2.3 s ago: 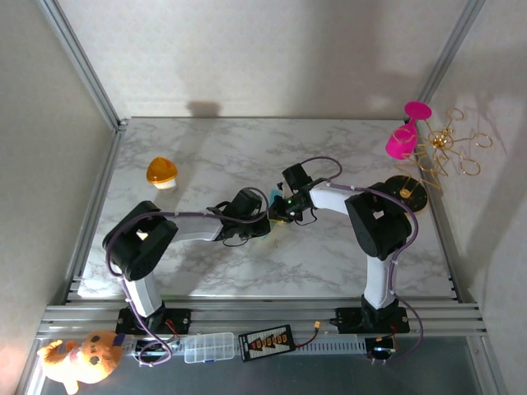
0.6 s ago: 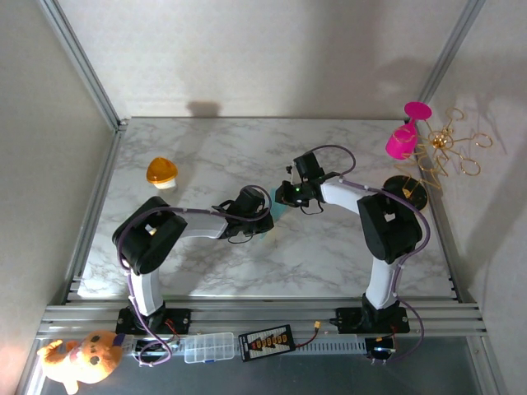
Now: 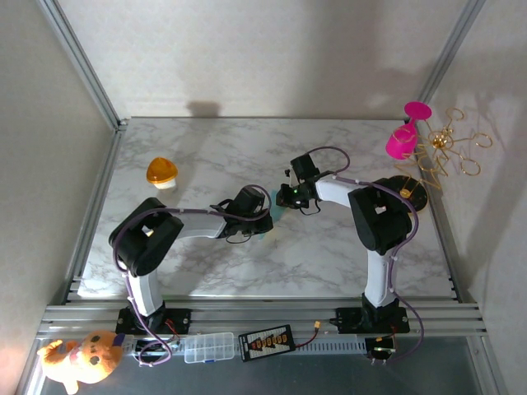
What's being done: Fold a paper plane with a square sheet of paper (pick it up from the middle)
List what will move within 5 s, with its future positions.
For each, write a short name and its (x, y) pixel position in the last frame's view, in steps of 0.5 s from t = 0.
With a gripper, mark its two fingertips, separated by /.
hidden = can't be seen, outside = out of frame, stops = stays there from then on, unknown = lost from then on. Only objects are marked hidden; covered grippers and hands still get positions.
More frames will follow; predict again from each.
blue folded paper plane: (275, 210) (275, 210) (275, 210) (275, 210) (275, 210) (274, 210) (273, 211) (274, 212) (272, 213) (257, 207) (243, 202)
robot's left gripper: (271, 225)/(271, 225) (274, 215)/(274, 215) (271, 217)/(271, 217) (270, 219)/(270, 219) (270, 219)/(270, 219) (268, 216)/(274, 214) (211, 189)/(233, 180) (192, 196)/(217, 186) (191, 198)/(216, 188) (186, 199)/(209, 186) (192, 200)/(211, 185)
robot's right gripper: (279, 204)/(281, 204) (278, 203)/(281, 204) (276, 205)/(279, 205) (279, 208)/(281, 209) (292, 192)/(294, 193) (301, 178)/(310, 182) (281, 193)/(297, 199) (268, 205)/(283, 210) (276, 212)/(282, 214) (272, 205)/(272, 205) (245, 192)/(245, 192)

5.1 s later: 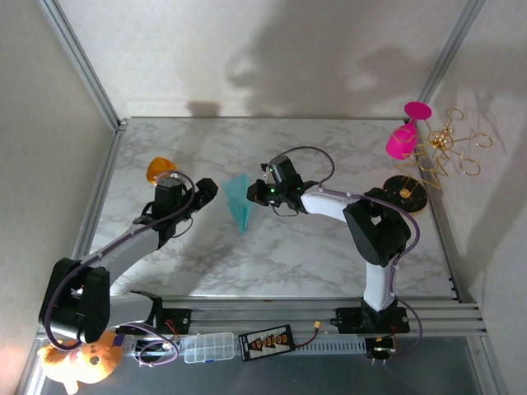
blue folded paper plane: (239, 200) (246, 206) (254, 211) (257, 211) (257, 211) (257, 211) (256, 211) (257, 211) (254, 211) stops
robot's left gripper: (195, 200)/(212, 186) (216, 216)/(225, 207) (229, 219)/(237, 212) (238, 215)/(243, 210) (245, 208)/(251, 202) (248, 208)/(252, 205) (248, 206)/(250, 205) (246, 207)/(246, 206) (237, 210)/(238, 210) stops
robot's right gripper: (247, 196)/(248, 196) (255, 203)/(255, 204) (262, 207)/(264, 207) (266, 209)/(267, 210) (266, 209)/(267, 210) (266, 209)/(267, 210) (264, 208)/(267, 210) (267, 209)/(268, 210) (269, 211)/(270, 211) (267, 207)/(272, 209) (262, 208)/(267, 210)

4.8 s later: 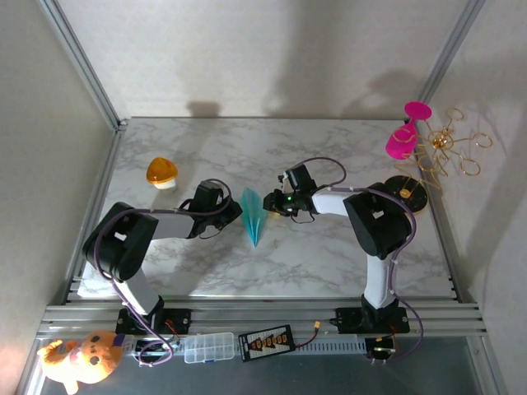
blue folded paper plane: (252, 214) (252, 214) (252, 214) (249, 207) (251, 209) (259, 210) stops
robot's left gripper: (240, 211)/(241, 210) (241, 211)/(241, 211) (241, 211)/(241, 211) (233, 211)/(233, 210) (230, 214)/(231, 213) (230, 211)/(235, 206) (248, 221)/(253, 218) (252, 219)/(258, 216) (258, 222)/(264, 219) stops

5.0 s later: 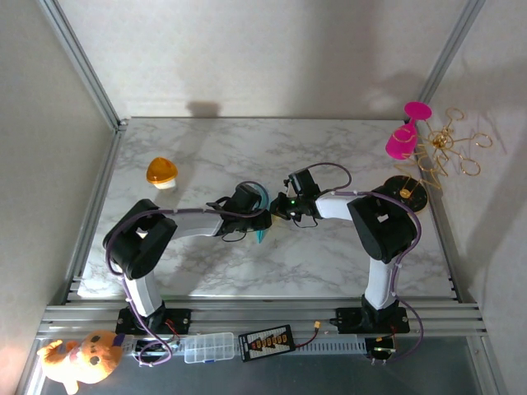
blue folded paper plane: (260, 210) (260, 208) (260, 206) (260, 204) (261, 192) (260, 174) (259, 171) stops
robot's left gripper: (258, 222)/(268, 221) (257, 219)/(265, 219) (255, 218)/(260, 217) (255, 216)/(259, 215) (258, 199)/(261, 198) (257, 180)/(260, 180) (256, 183)/(261, 183) (256, 181)/(265, 181) stops
robot's right gripper: (270, 212)/(271, 212) (269, 212)/(271, 213) (269, 208)/(274, 210) (274, 203)/(281, 206) (285, 200)/(299, 206) (298, 200)/(313, 207) (297, 202)/(312, 209) (296, 202)/(311, 209) (295, 200)/(315, 210) stops

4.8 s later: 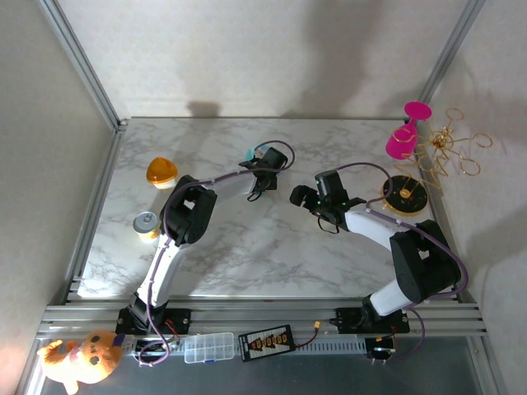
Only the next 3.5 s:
robot's left gripper: (256, 179)/(269, 180) (255, 179)/(269, 179) (251, 164)/(270, 162) (183, 167)/(213, 155) (129, 212)/(155, 192) (134, 207)/(163, 196) (147, 197)/(176, 191) (148, 188)/(176, 183)
robot's right gripper: (296, 197)/(316, 207) (296, 197)/(316, 207) (296, 195)/(317, 205) (323, 166)/(351, 177) (365, 188)/(394, 200) (360, 191)/(389, 198) (352, 190)/(381, 193) (354, 188)/(382, 191)

